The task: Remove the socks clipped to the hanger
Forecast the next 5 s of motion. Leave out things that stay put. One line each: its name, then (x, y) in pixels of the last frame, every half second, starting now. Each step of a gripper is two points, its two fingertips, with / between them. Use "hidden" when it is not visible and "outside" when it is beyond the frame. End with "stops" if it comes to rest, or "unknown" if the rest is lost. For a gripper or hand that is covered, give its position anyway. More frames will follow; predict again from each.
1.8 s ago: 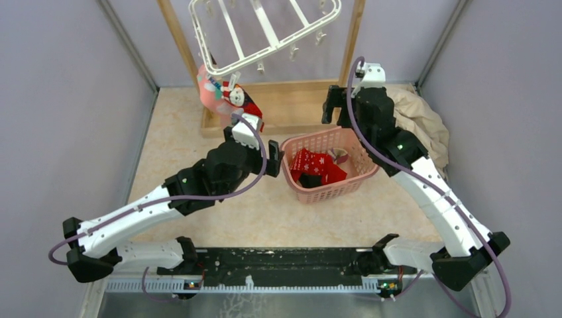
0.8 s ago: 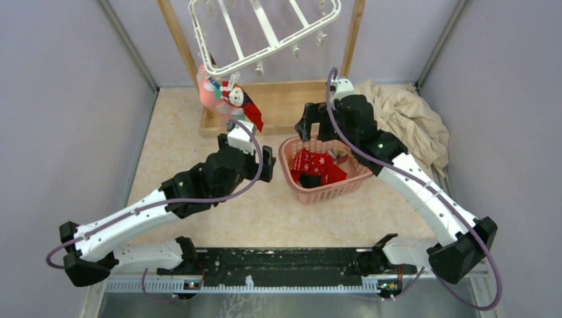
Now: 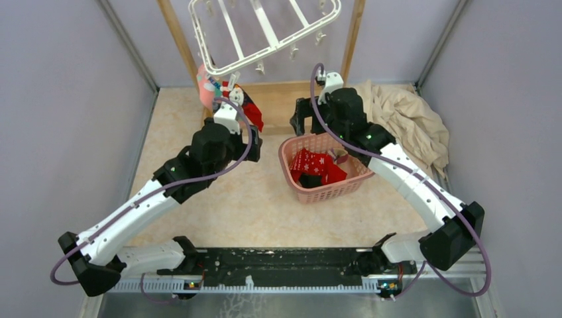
robot's left gripper: (233, 135)/(261, 140) (240, 141)/(266, 146) (246, 153)/(271, 155) (246, 146)/(271, 147) (229, 143)/(254, 144) (222, 134)/(250, 136) (222, 133)/(250, 135) (223, 134)/(251, 135) (222, 137)/(250, 139) stops
robot's right gripper: (291, 120)/(317, 113) (290, 146)/(313, 143) (297, 147)/(321, 147) (301, 146)/(324, 143) (279, 135)/(303, 128) (272, 123)/(297, 114) (260, 114)/(282, 105) (268, 99)/(280, 95) (268, 107)/(287, 99) (258, 125)/(279, 110) (248, 117)/(269, 103)

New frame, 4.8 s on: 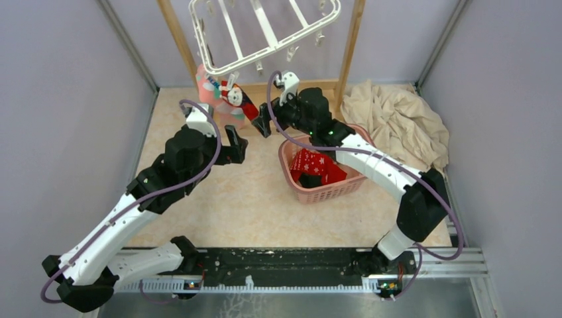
red character sock: (242, 103) (242, 102) (247, 101) (257, 101) (269, 102) (270, 103) (264, 103) (259, 104) (251, 107) (247, 107) (245, 107)
robot's left gripper: (219, 140)/(246, 140) (219, 140)/(247, 141) (220, 140)/(247, 141) (221, 141)/(248, 142) (225, 141)/(252, 142) (230, 141)/(256, 143) (234, 142)/(260, 145) (245, 145)/(273, 152) (256, 145)/(283, 154) (255, 146)/(282, 152) (263, 145)/(272, 147)
robot's right gripper: (252, 121)/(272, 107) (244, 113)/(261, 102) (251, 111)/(259, 106) (268, 105)/(270, 103) (281, 107)/(282, 106) (283, 111)/(284, 111) (273, 108)/(274, 108) (266, 111)/(267, 111) (258, 118)/(259, 119) (255, 120)/(256, 120) (254, 121)/(254, 121)

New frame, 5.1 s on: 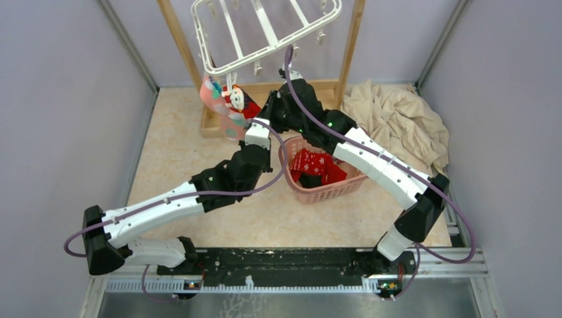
red character sock: (245, 107) (243, 108) (242, 110) (245, 112) (242, 113) (235, 113) (240, 112) (245, 111) stops
robot's left gripper: (266, 146)/(269, 147) (266, 146)/(266, 146) (263, 148)/(263, 148) (260, 148)/(260, 148) (252, 151)/(252, 151) (242, 151)/(242, 151) (248, 150)/(248, 150) (259, 154)/(259, 154) stops
robot's right gripper: (254, 121)/(254, 121) (251, 123)/(252, 123) (247, 130)/(256, 130) (248, 131)/(273, 129) (259, 147)/(282, 141) (257, 148)/(279, 141) (260, 124)/(280, 119) (248, 94)/(266, 88) (239, 90)/(252, 85) (240, 83)/(253, 78) (238, 83)/(250, 78)

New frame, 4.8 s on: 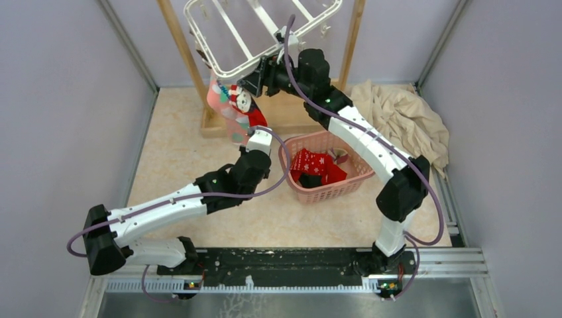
red character sock: (249, 110) (247, 109) (245, 108) (244, 107) (243, 108) (242, 109) (247, 123) (280, 171) (281, 143) (302, 145) (321, 143)
pink patterned sock: (227, 107) (223, 108) (222, 107) (219, 107) (219, 107) (216, 105) (215, 107) (216, 104) (216, 103) (217, 102) (218, 107)
robot's left gripper: (262, 154)/(262, 154) (262, 154)/(262, 154) (263, 153)/(263, 153) (265, 153)/(265, 153) (266, 154)/(266, 154) (267, 154)/(267, 154) (267, 155)/(267, 155) (271, 157)/(271, 157) (282, 136)/(282, 136) (313, 132)/(313, 132) (332, 132)/(332, 132)
robot's right gripper: (238, 82)/(251, 77) (236, 80)/(248, 76) (234, 78)/(246, 74) (232, 76)/(241, 72) (230, 76)/(238, 71) (231, 74)/(234, 72) (231, 74)/(234, 72) (237, 90)/(248, 86) (265, 96)/(284, 90) (301, 94)/(327, 90) (319, 93)/(347, 92)

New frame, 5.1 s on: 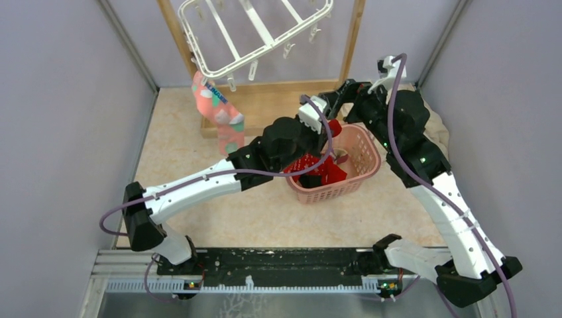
red character sock: (323, 143) (336, 144) (335, 153) (326, 160) stops
pink patterned sock: (219, 108) (217, 106) (217, 106) (215, 106) (214, 104) (213, 102) (214, 100) (214, 100) (212, 100) (211, 98) (208, 95)
robot's left gripper: (333, 132)/(333, 132) (345, 129)/(345, 129) (321, 133)/(342, 144) (286, 130)/(312, 140) (232, 132)/(259, 131) (216, 142)/(242, 136) (214, 136)/(238, 132) (230, 133)/(244, 132) (236, 130)/(239, 130) (224, 134)/(248, 132) (224, 123)/(248, 120)
robot's right gripper: (321, 93)/(349, 92) (328, 93)/(356, 92) (330, 98)/(359, 98) (323, 99)/(350, 98) (317, 101)/(343, 100) (315, 102)/(341, 101) (313, 103)/(338, 102) (311, 105)/(336, 104) (310, 107)/(334, 106) stops

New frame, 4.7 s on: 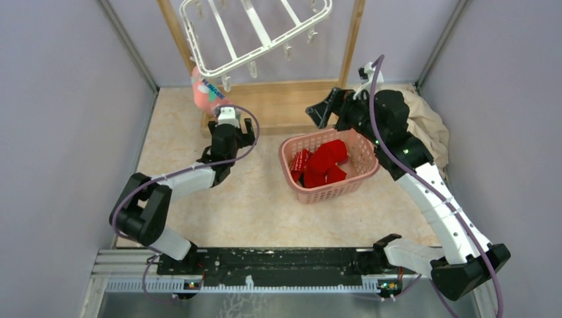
pink patterned sock: (210, 97) (207, 94) (213, 94) (226, 101) (238, 109) (249, 107) (259, 106) (250, 105) (242, 105) (244, 107) (247, 108)
robot's left gripper: (228, 130)/(251, 128) (223, 121)/(244, 117) (231, 115)/(231, 115) (235, 124)/(235, 124) (265, 133)/(265, 133) (281, 134)/(281, 134) (297, 127)/(297, 127) (303, 123)/(303, 123) (281, 119)/(281, 119) stops
robot's right gripper: (308, 108)/(332, 107) (306, 110)/(329, 108) (305, 113)/(328, 110) (302, 116)/(324, 114) (302, 114)/(324, 112) (306, 113)/(329, 111) (313, 110)/(338, 107) (323, 50)/(349, 49) (303, 26)/(312, 25) (297, 10)/(315, 8) (298, 18)/(309, 19)

